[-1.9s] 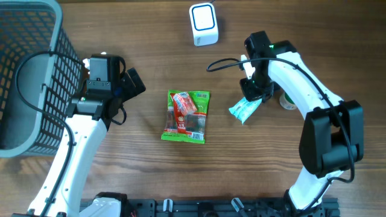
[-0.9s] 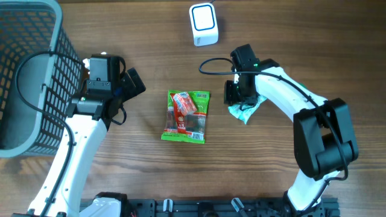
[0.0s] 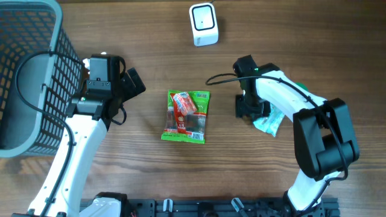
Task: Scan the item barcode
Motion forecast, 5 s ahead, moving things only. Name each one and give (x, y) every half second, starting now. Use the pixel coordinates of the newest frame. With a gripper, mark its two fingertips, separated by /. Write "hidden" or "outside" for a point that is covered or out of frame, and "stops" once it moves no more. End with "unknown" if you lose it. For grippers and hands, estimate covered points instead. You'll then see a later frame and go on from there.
small red and white tissue pack: (185, 103) (185, 103) (185, 103) (185, 103) hidden (218, 89) (224, 95) (230, 101) (230, 101) (230, 101) hidden
robot's right gripper: (243, 116)/(259, 116) (249, 118)/(263, 116) (194, 105)/(207, 100) (178, 103)/(189, 97) (180, 107)/(188, 103) (203, 91)/(203, 90) (232, 96)/(232, 96) (225, 98)/(237, 99) (230, 93)/(244, 93) (184, 101)/(198, 97) (176, 104)/(191, 99)

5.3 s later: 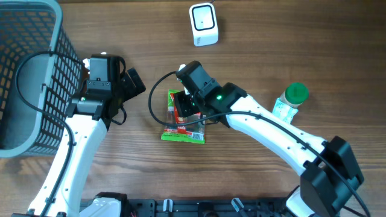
red stick sachet: (179, 113) (179, 113) (179, 113) (179, 113) (179, 113) (180, 114) (181, 114) (185, 113) (188, 111) stops
robot's right gripper: (175, 103)/(190, 98) (174, 106)/(188, 101) (171, 110)/(183, 107) (172, 110)/(181, 107) (176, 108)/(177, 107) (177, 100)/(178, 100) (177, 111)/(180, 111) (182, 106)/(188, 105) (177, 106)/(184, 103) (177, 102)/(181, 99) (174, 91)/(180, 87)

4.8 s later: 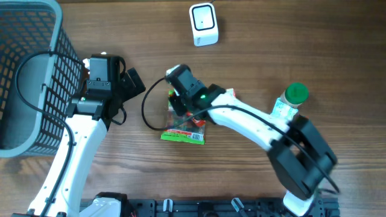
red stick sachet: (189, 110) (188, 110) (188, 110) (186, 111) (179, 112) (183, 118) stops
robot's right gripper: (178, 97)/(180, 96) (176, 105)/(183, 100) (178, 105)/(182, 102) (180, 102)/(180, 102) (174, 107)/(174, 107) (181, 113)/(181, 113) (185, 105)/(193, 103) (216, 98)/(230, 97) (234, 95)/(248, 97) (243, 91)/(244, 91) (239, 100)/(239, 100)

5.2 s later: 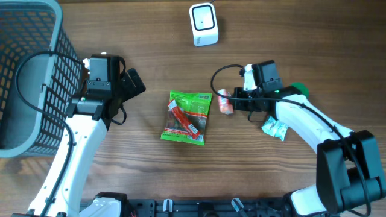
small red and white tissue pack: (225, 101) (222, 103) (219, 104) (221, 97) (236, 71) (239, 29) (216, 5) hidden hidden hidden (258, 66)
robot's right gripper: (228, 100)/(230, 100) (220, 101)/(227, 102) (220, 104)/(225, 105) (222, 104)/(222, 104) (239, 84)/(240, 84) (255, 15)/(256, 15) (212, 7)/(213, 6) (207, 9)/(207, 9) (211, 15)/(211, 15) (225, 17)/(225, 16) (261, 75)/(262, 75)

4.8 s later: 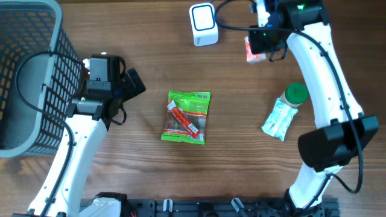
small red and white tissue pack: (255, 49) (262, 91) stops
red stick sachet: (184, 119) (184, 119) (184, 119) (184, 119) (184, 119) (184, 119) (193, 109) hidden (200, 109) hidden hidden
robot's right gripper: (259, 49)/(260, 49) (258, 86)/(274, 84) (217, 78)/(228, 75) (176, 111)/(185, 105) (173, 112)/(182, 107) (177, 115)/(185, 112) (189, 108)/(190, 108) (196, 104)/(197, 103) (196, 109)/(197, 108) (189, 114)/(197, 106) (194, 99)/(203, 94)

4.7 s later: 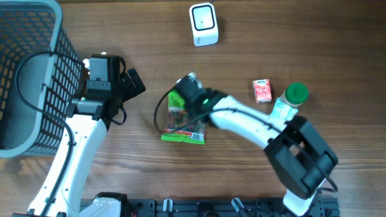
red stick sachet: hidden hidden (207, 110) (207, 110) (207, 109) (206, 110) (204, 116) (201, 122) (199, 120) (197, 115) (194, 110)
robot's right gripper: (196, 105)/(205, 98) (194, 97)/(201, 93) (195, 98)/(198, 96) (194, 97)/(197, 95) (199, 95)/(204, 92) (197, 99)/(202, 97) (190, 107)/(193, 107) (191, 106)/(198, 104) (187, 114)/(193, 112) (194, 96)/(194, 95) (184, 101)/(184, 101)

